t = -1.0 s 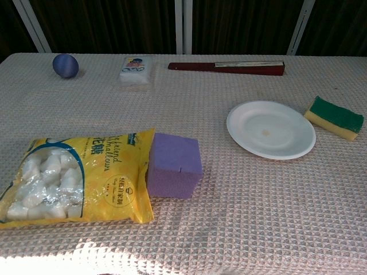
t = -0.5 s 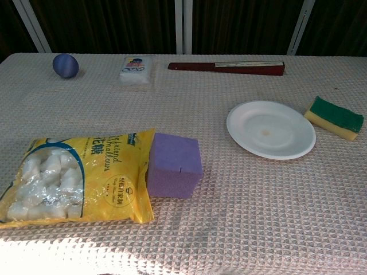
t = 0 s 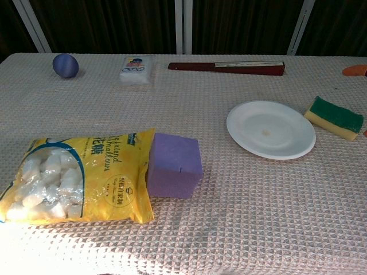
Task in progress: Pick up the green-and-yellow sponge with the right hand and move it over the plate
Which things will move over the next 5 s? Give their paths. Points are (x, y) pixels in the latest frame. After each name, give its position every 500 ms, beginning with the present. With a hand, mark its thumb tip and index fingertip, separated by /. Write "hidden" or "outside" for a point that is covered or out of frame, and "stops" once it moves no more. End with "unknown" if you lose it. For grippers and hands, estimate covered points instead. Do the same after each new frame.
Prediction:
green-and-yellow sponge: (334, 118) (334, 117) (334, 114) (334, 112) (334, 112) (333, 111) (333, 106) (331, 90) (320, 93) (303, 121) (282, 125)
right robot hand: (364, 134)/(343, 72) (345, 136)/(327, 83) (351, 132)/(329, 83) (344, 129)/(323, 86) (350, 127)/(330, 95) (348, 124)/(329, 99) (345, 117)/(331, 95) (342, 97)/(328, 78) (335, 94)/(316, 81) (320, 118)/(298, 108) (295, 121)/(276, 113)

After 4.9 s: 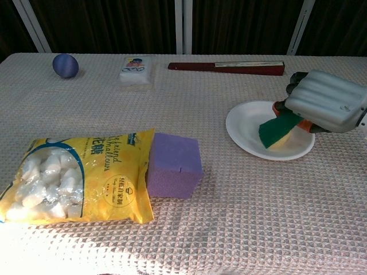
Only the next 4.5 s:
green-and-yellow sponge: (283, 127) (275, 116) (275, 122) (273, 115) (281, 118) (273, 127) (284, 121) (307, 80) (295, 78) (290, 84)
white plate: (270, 131) (258, 131) (257, 131) (256, 131) (257, 131) (256, 131) (260, 129) stops
right robot hand: (297, 123)/(277, 115) (288, 114)/(271, 103) (289, 120)/(273, 110) (287, 113)/(271, 102) (296, 116)/(279, 106) (289, 125)/(271, 115) (300, 119)/(283, 109) (317, 83)/(306, 67) (304, 87)/(292, 67) (305, 103)/(290, 57)

